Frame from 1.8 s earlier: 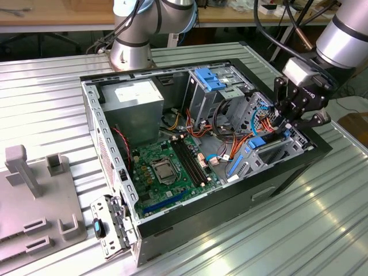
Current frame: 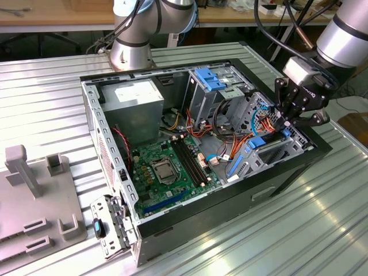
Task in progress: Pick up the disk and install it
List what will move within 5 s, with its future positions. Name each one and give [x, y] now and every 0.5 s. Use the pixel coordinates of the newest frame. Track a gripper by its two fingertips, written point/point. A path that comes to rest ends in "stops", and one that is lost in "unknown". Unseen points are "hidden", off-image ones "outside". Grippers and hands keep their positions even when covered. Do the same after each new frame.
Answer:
gripper: [281, 125]/[281, 125] [281, 125]/[281, 125] [282, 123]/[282, 123] [285, 118]/[285, 118] [286, 111]/[286, 111] [281, 105]/[281, 105] [280, 103]/[280, 103] [277, 101]/[279, 103] [274, 98]/[279, 103] stops

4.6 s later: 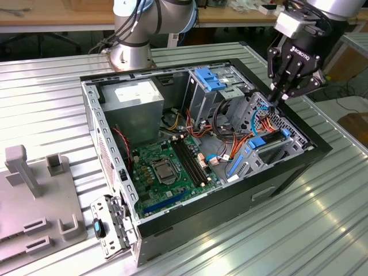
gripper: [274, 99]/[279, 104] [273, 99]/[278, 103] [272, 99]/[279, 106] [270, 99]/[279, 107] [269, 99]/[278, 106] [268, 99]/[277, 107] [268, 99]/[277, 107] [272, 103]/[276, 107] [275, 107]/[279, 110] [276, 109]/[281, 113] [279, 113]/[281, 114]

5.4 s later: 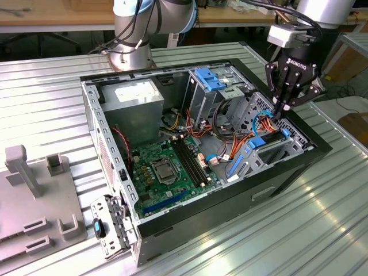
gripper: [279, 114]/[281, 115] [278, 115]/[281, 117] [279, 117]/[281, 119] [280, 121]/[282, 123] [279, 122]/[281, 124] [280, 123]/[282, 125] [278, 123]/[280, 125] [276, 124]/[278, 126] stops

